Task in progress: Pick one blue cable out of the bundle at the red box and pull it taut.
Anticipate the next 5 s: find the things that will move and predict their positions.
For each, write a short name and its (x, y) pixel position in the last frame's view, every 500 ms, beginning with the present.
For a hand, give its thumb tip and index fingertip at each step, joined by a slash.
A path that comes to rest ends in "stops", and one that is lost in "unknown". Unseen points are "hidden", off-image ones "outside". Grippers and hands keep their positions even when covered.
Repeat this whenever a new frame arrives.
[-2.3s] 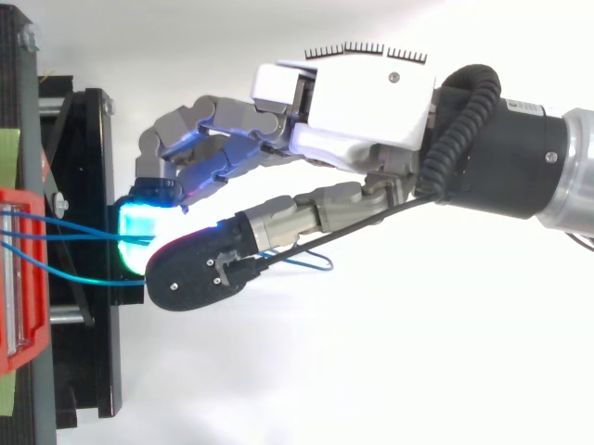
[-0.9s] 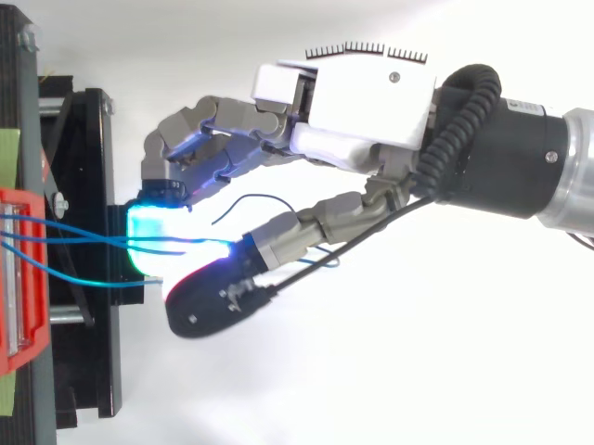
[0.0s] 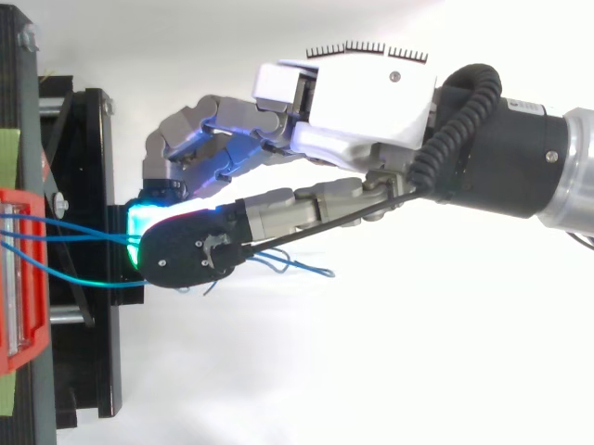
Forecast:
blue cable: (193, 241) (195, 242) (196, 243) (198, 243) (199, 243) (200, 243) (198, 243) (195, 243) (194, 238) (198, 226) (210, 213)
blue cable: (165, 247) (166, 250) (167, 252) (165, 261) (161, 270) (157, 284) (155, 296) (155, 298) (153, 296) (145, 300) (130, 321)
blue cable: (115, 285) (115, 285) (115, 286) (114, 290) (114, 294) (113, 296) (113, 295) (113, 294) (111, 294) (105, 303) (98, 318)
robot hand: (145, 257)/(154, 270) (149, 269)/(154, 271) (154, 282)/(155, 272) (154, 283)/(155, 273) (152, 280)/(156, 273) (150, 276)/(156, 273) (149, 275)/(156, 273) (152, 280)/(158, 273) (176, 275)/(182, 266) (246, 256)/(246, 247) (343, 231)/(332, 223)

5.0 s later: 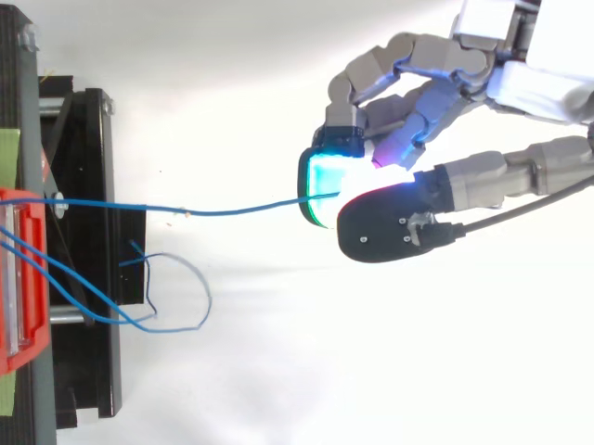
robot hand: (343, 231)/(332, 223) (335, 233)/(320, 222) (326, 236)/(309, 221) (321, 237)/(302, 220) stops

